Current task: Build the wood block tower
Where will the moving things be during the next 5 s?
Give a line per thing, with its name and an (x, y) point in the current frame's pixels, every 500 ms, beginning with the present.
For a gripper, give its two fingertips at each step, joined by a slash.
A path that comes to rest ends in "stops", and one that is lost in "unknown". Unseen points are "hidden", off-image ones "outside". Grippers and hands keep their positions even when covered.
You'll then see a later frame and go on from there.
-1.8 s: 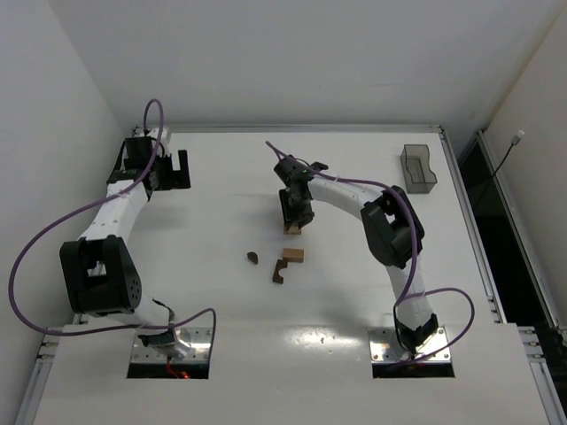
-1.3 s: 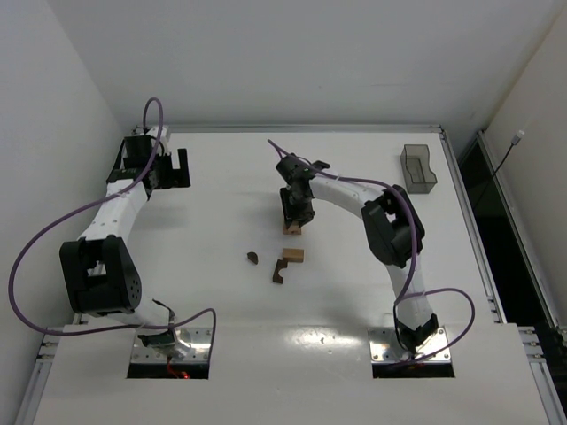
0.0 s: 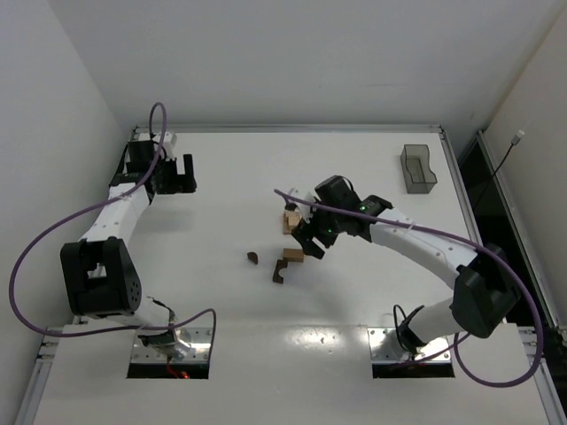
light wood rectangular block: (293, 255) (293, 255) (293, 255) (293, 255) (292, 254) (291, 251) (287, 227) (288, 211) (294, 216) stops
robot's right gripper: (304, 253)/(312, 235) (304, 265)/(304, 249) (289, 260)/(288, 246) (288, 262)/(287, 250) (285, 257)/(284, 251) (286, 259)/(286, 253) (268, 214)/(273, 210) (285, 209)/(291, 208) (290, 213)/(296, 213) (291, 212)/(297, 212) (289, 207)/(296, 207)

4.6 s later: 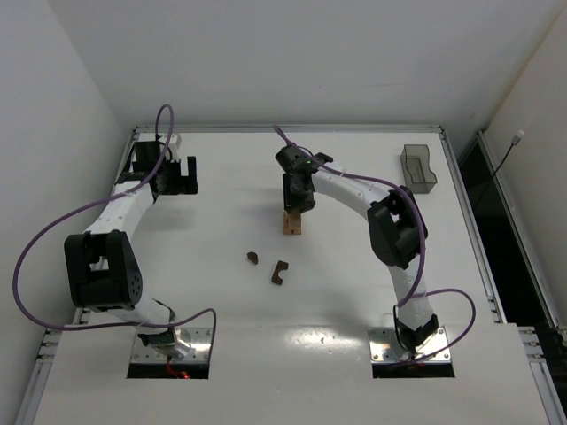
robot's right gripper: (291, 212)/(297, 211) (289, 207)/(296, 207) (288, 207)/(295, 207) (280, 210)/(298, 209) (298, 216)/(314, 214) (286, 224)/(302, 220) (289, 212)/(303, 204) (285, 216)/(298, 207) (286, 218)/(296, 210) (291, 217)/(293, 214) (287, 215)/(292, 212)

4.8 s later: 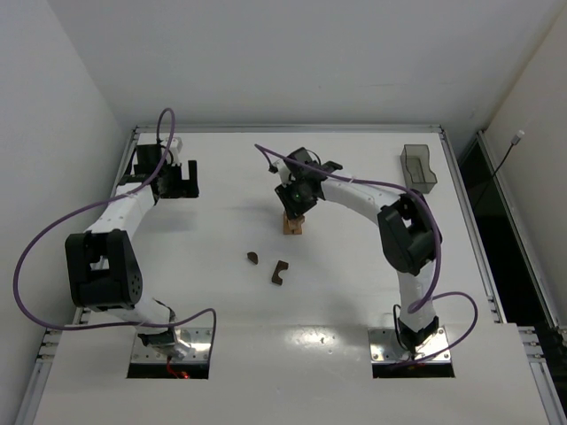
robot's right gripper: (290, 217)/(295, 214) (287, 204)/(293, 203) (291, 207)/(298, 207) (289, 213)/(295, 212) (287, 214)/(293, 214) (280, 218)/(298, 215) (289, 222)/(310, 210) (280, 263)/(285, 245) (289, 271)/(286, 259) (282, 287)/(279, 261) (262, 272)/(268, 248)

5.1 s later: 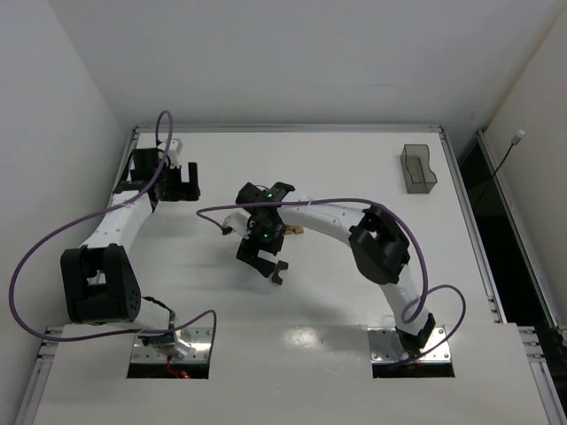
dark wood arch block: (280, 272) (280, 272) (280, 272) (280, 271) (283, 268) (295, 230) (305, 199) (302, 192) (299, 196) (296, 196) (294, 200)
robot's right gripper: (265, 276)/(272, 253) (275, 287)/(281, 262) (276, 285)/(282, 259) (276, 281)/(280, 263) (279, 281)/(282, 266) (281, 226)/(288, 212) (301, 203)/(303, 189) (301, 198)/(298, 181) (301, 206)/(296, 191) (298, 204)/(293, 190) (295, 208)/(290, 194)

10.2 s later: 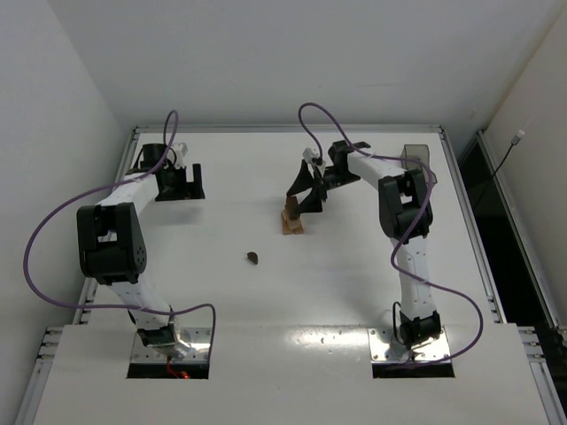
robot's right gripper: (293, 211)/(287, 196) (294, 212)/(286, 195) (293, 208)/(285, 189) (297, 188)/(297, 188) (333, 227)/(333, 227) (332, 191)/(332, 191) (313, 198)/(313, 198) (298, 204)/(301, 203) (300, 204)/(301, 203) (306, 213)/(306, 213) (303, 213)/(304, 213)

